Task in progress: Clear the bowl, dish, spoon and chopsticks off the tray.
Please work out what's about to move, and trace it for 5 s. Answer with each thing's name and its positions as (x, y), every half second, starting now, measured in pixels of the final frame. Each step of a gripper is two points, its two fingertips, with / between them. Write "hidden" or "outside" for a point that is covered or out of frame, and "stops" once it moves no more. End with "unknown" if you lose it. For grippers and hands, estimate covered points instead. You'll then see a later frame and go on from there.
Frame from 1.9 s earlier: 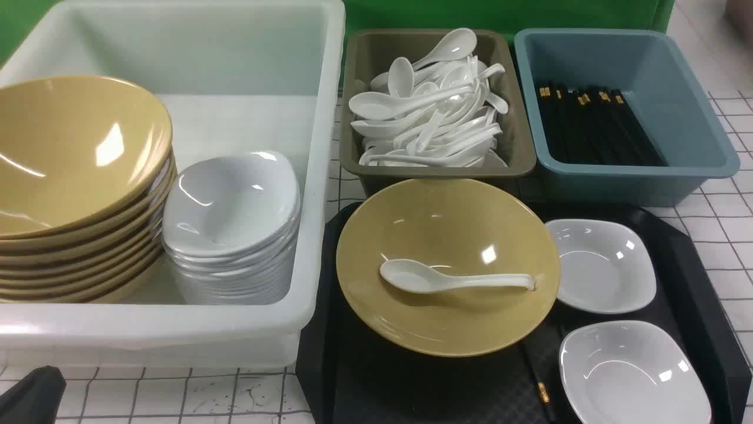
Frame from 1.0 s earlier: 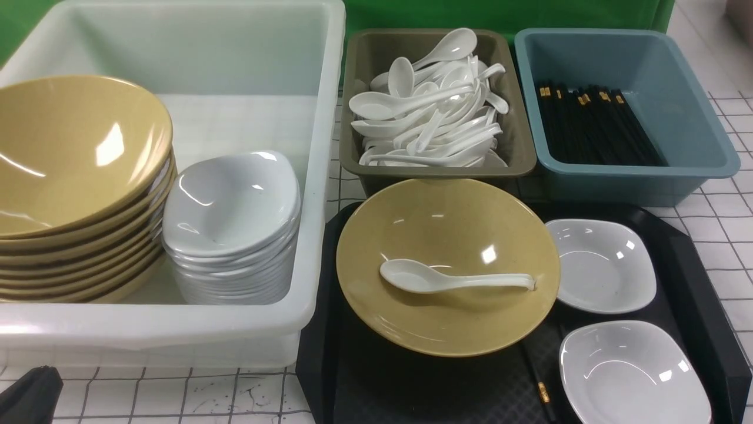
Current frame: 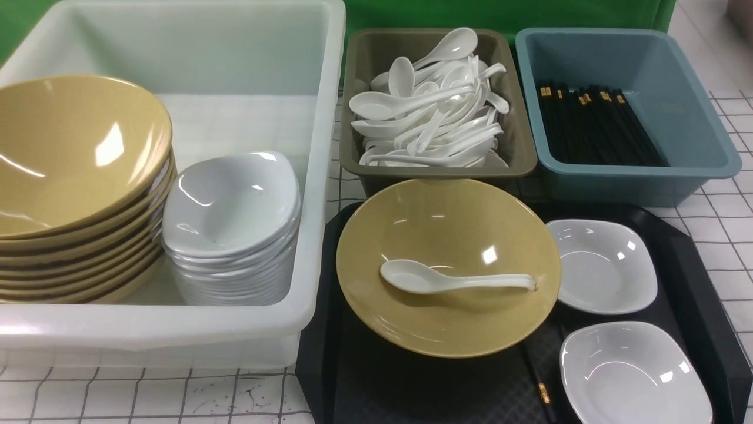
white soup spoon: (455, 278) (455, 278) (455, 278) (455, 278) (451, 260) (480, 90) (428, 108) stops
large tan bowl: (448, 267) (448, 267) (448, 267) (448, 267) (448, 267) (448, 267) (448, 267) (448, 267) (449, 268) (454, 272) (479, 289)
robot's left gripper: outside outside (377, 219)/(386, 230) (435, 257)/(455, 300) (456, 276)/(458, 281) (483, 113)/(487, 116) (431, 95)/(436, 101) (402, 54)/(442, 87) (363, 181)/(401, 212) (378, 224)/(413, 248) (401, 236)/(429, 252)
robot's right gripper: outside outside outside (750, 373)/outside (748, 368)/(751, 366) (748, 364)/(752, 362) (749, 358)/outside (748, 359)/outside (747, 366)/(752, 363) stops

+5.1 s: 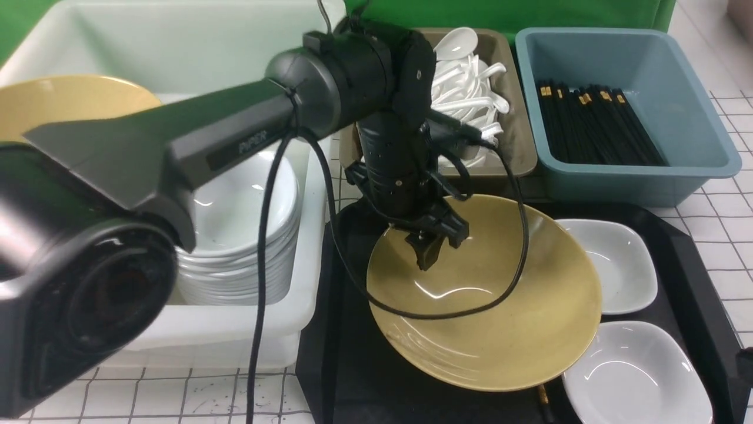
large tan bowl: (484, 292) (492, 297) (442, 141) (55, 42) (45, 119) (49, 148) stops
small white dish: (635, 378) (641, 380) (638, 380) (638, 380) (638, 380) (638, 380) (638, 380) (618, 373) (447, 215) (277, 166) (242, 180)
robot's left gripper: (400, 243)/(427, 260) (423, 237)/(425, 239) (350, 84)/(352, 85) outside outside outside outside outside outside outside outside
robot's right gripper: (746, 366)/outside (746, 365)/outside (745, 367)/outside (745, 367)/outside (740, 369)/(751, 364) (706, 387)/(743, 375) (656, 375)/(703, 368) (657, 366)/(670, 364) (422, 143)/(428, 141) (291, 126)/(297, 125) (286, 156)/(299, 154)

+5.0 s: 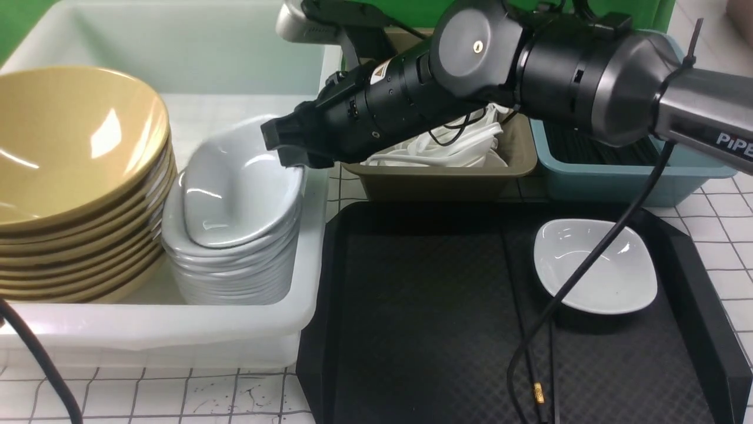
small white dish: (242, 181) (231, 199) stops
small white dish: (595, 266) (595, 266) (595, 266) (586, 262) (528, 191) (365, 137) (235, 179) (228, 198) stops
black chopstick: (551, 330) (551, 330) (551, 330) (548, 330) (545, 331) (545, 331) (545, 331) (545, 331) (545, 331) (551, 330) (580, 308)
robot's left gripper: outside outside outside/(11, 229) (14, 234)/(37, 237) (15, 234)/(38, 238) (20, 232)/(43, 235) stops
robot's right gripper: (284, 156)/(299, 154) (403, 102)/(441, 94) (663, 262)/(702, 275) (611, 275)/(640, 286) (628, 212)/(633, 212) (335, 132)/(341, 131) (287, 150)/(298, 150) (416, 207)/(447, 194) (550, 326)/(581, 318) (544, 331)/(561, 326) (580, 300)/(585, 298)

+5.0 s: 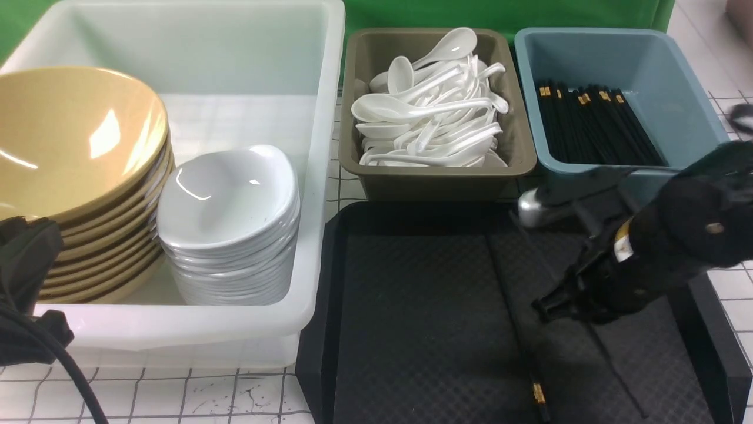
black chopstick: (579, 314) (588, 215) (598, 115) (594, 127) stops
black chopstick with gold band: (516, 327) (516, 327) (516, 327) (516, 327) (516, 327) (509, 316) (633, 89) (648, 72) (628, 120) (624, 130) (624, 130)
robot's right gripper: (575, 307)/(580, 305) (633, 46)/(639, 45) (597, 117)/(615, 118) (538, 208)/(572, 200) (504, 344)/(530, 334) (505, 352)/(510, 348) (647, 47)/(656, 44) (603, 122)/(613, 122) outside (701, 265)/(705, 263) outside

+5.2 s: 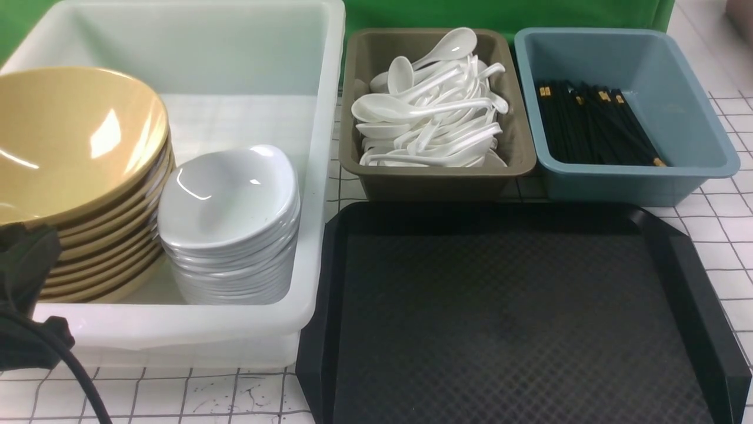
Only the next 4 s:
robot's left gripper: (22, 238)/(44, 241) (23, 242)/(45, 245) (23, 242)/(45, 245) outside/(12, 313) (40, 382)/(40, 382) (73, 390)/(73, 390) stops

